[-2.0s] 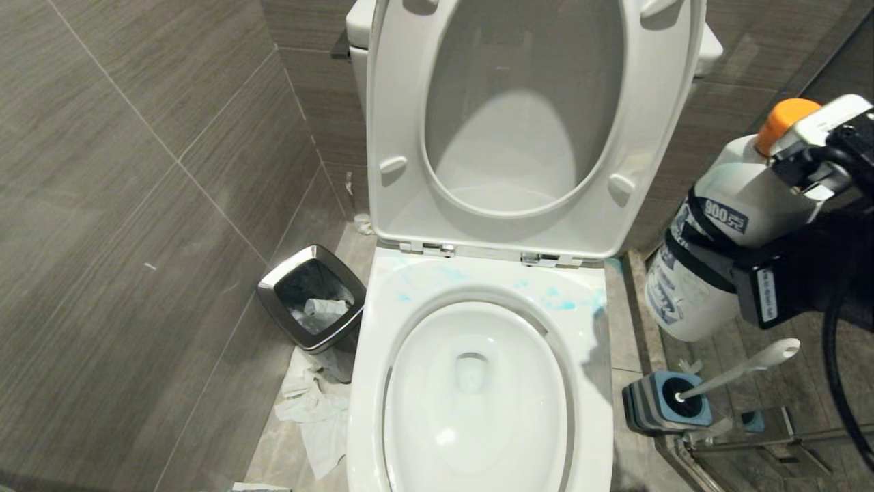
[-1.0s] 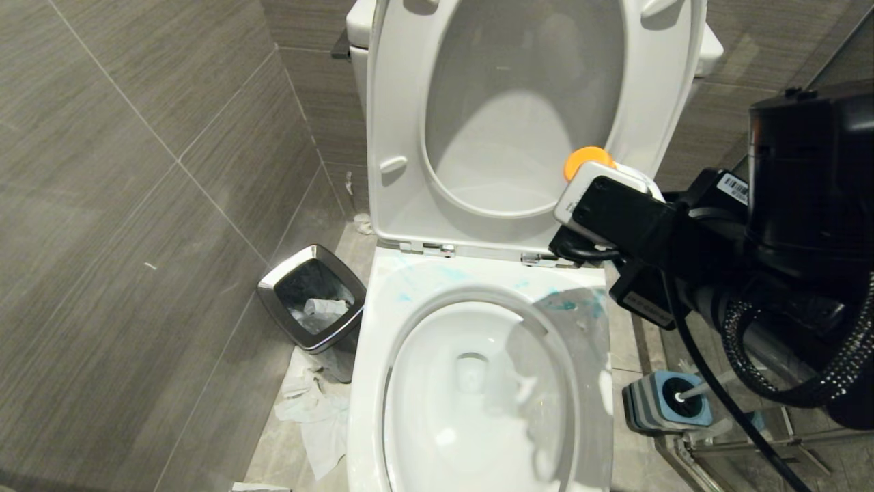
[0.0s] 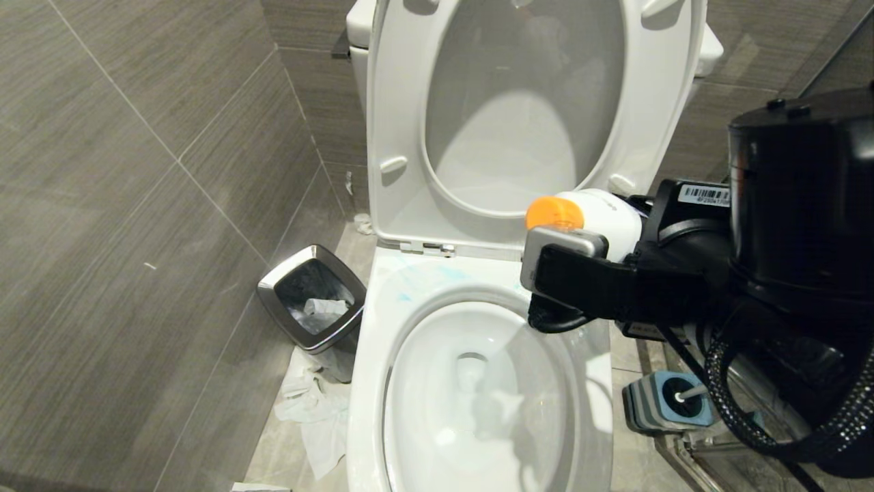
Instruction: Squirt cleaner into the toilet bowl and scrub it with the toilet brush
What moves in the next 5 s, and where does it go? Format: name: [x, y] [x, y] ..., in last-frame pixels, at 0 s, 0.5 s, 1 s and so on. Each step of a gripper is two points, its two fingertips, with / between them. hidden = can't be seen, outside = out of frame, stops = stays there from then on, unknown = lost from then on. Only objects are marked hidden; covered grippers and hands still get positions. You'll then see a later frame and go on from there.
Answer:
white cleaner bottle with orange cap: [628, 249] [641, 245] [653, 241] [641, 231] [616, 213] [613, 188] [620, 171] [622, 165] [638, 148] [646, 132] [634, 132]
robot's right gripper: [617, 247]/[634, 194] [636, 241]/[646, 187] [650, 235]/[652, 182] [635, 229]/[631, 177] [607, 213]/[600, 163] [602, 204]/[587, 158] [601, 190]/[584, 146] [599, 193]/[581, 150] [610, 175]/[588, 132] [616, 168]/[599, 123] [602, 160]/[584, 116]

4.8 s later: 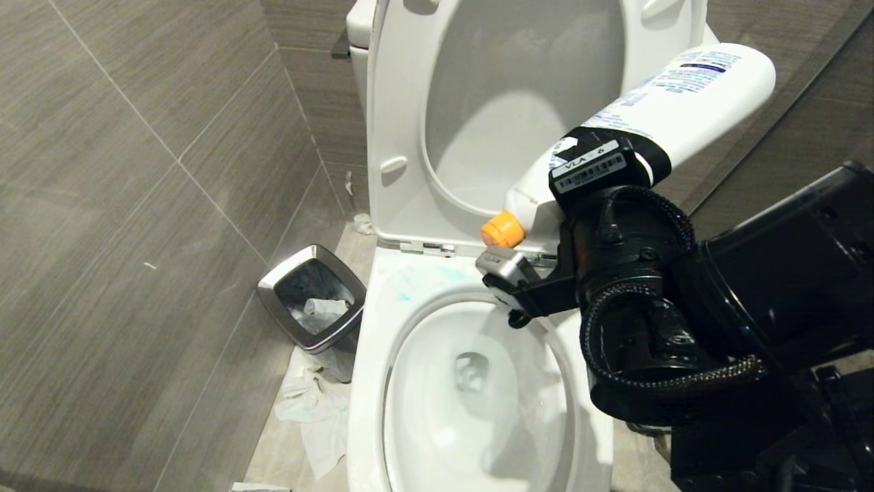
white cleaner bottle with orange cap: [638, 134] [629, 128] [624, 107] [629, 87] [640, 83] [651, 89] [663, 109] [699, 147] [741, 184] [752, 187] [736, 175]
robot's right gripper: [610, 164]/[592, 120] [601, 161]/[582, 117] [591, 140]/[573, 95] [593, 124]/[577, 77] [597, 114]/[582, 64] [613, 119]/[599, 68] [624, 139]/[612, 86] [656, 162]/[647, 105] [722, 198]/[718, 138] [729, 194]/[745, 128] [723, 184]/[756, 119]

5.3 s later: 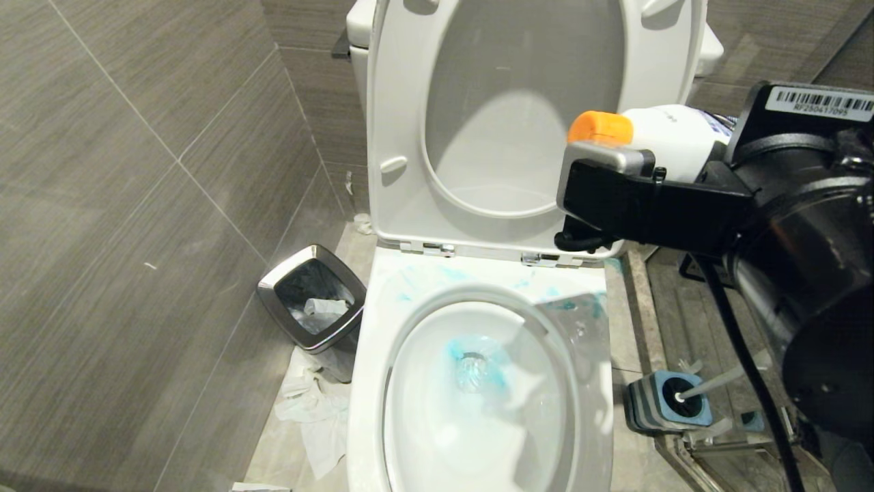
white cleaner bottle with orange cap: [721, 161] [734, 75] [777, 18] [819, 12] [849, 26] [849, 71] hidden hidden hidden [816, 65] [865, 124]
robot's right gripper: [724, 164]/[756, 98] [769, 85]/[811, 3] [851, 16]/outside outside outside outside outside outside outside [833, 86]/[871, 32] outside

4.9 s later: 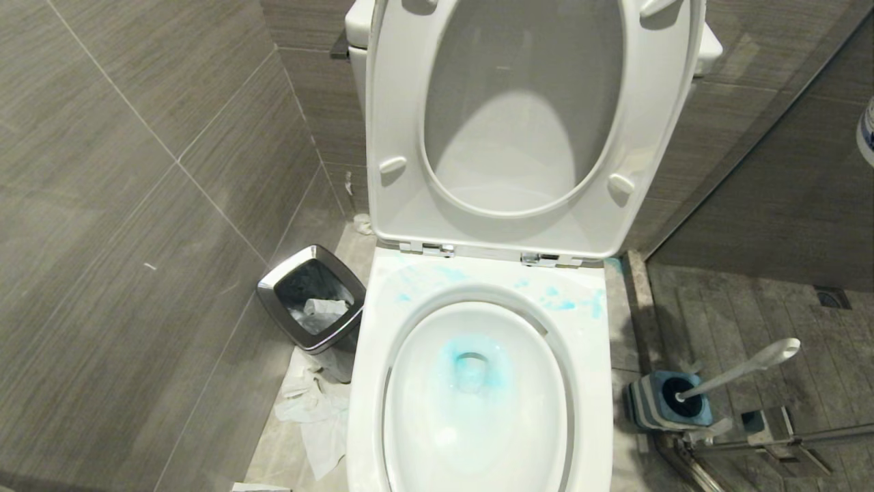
white cleaner bottle with orange cap: [871, 123] [821, 129] [804, 150] [789, 172] [763, 195] [716, 232] [690, 265] [677, 274] [673, 266] [671, 261] hidden
robot's right gripper: outside outside [847, 101]/outside [816, 151]/[854, 148] [760, 177]/[793, 175] [709, 214]/[738, 212] [680, 255]/[706, 254] [669, 275]/[693, 273] [657, 269]/[681, 266] [654, 258]/[677, 255] [645, 247]/[668, 243]

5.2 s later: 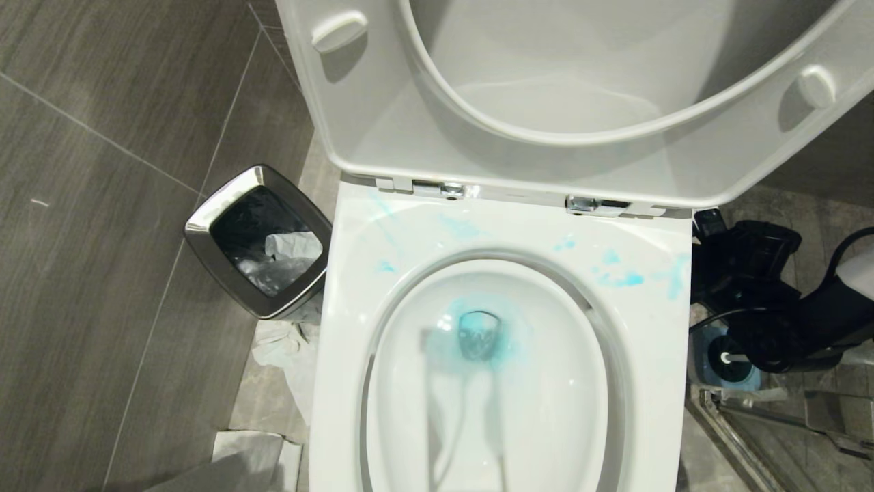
robot's right gripper: [643, 238]/[666, 234] [637, 222]/[660, 218] [629, 223]/[652, 219] [628, 229]/[651, 224] [629, 229]/[651, 225] [631, 229]/[654, 225] [630, 227]/[653, 222] [631, 227]/[654, 223] [632, 235]/[654, 231] [630, 241]/[663, 235] [626, 239]/[674, 231]

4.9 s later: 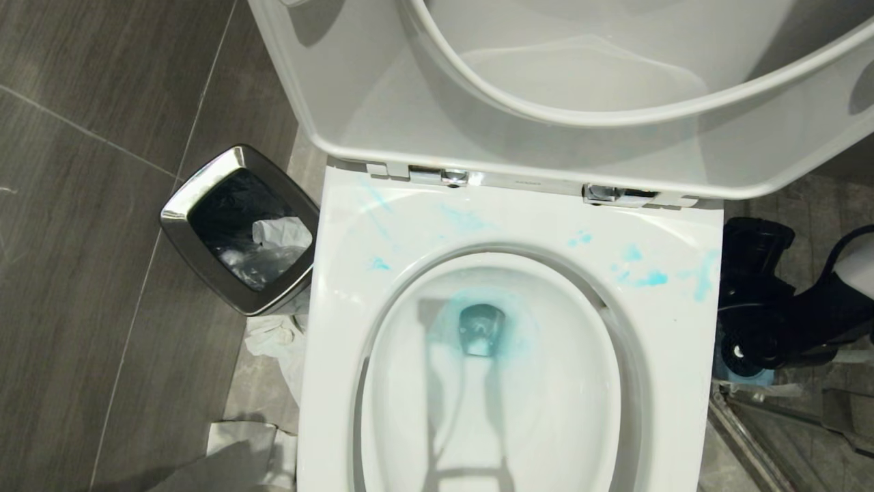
robot's right gripper: [626, 239]/[671, 231] [640, 262]/[695, 251] [720, 270]/[740, 266] [802, 281]/[803, 281] [851, 353]/[852, 352] [843, 459]/outside [827, 448]/outside [827, 386]/outside [812, 382]/outside [801, 351]/outside [808, 331]/[872, 330]

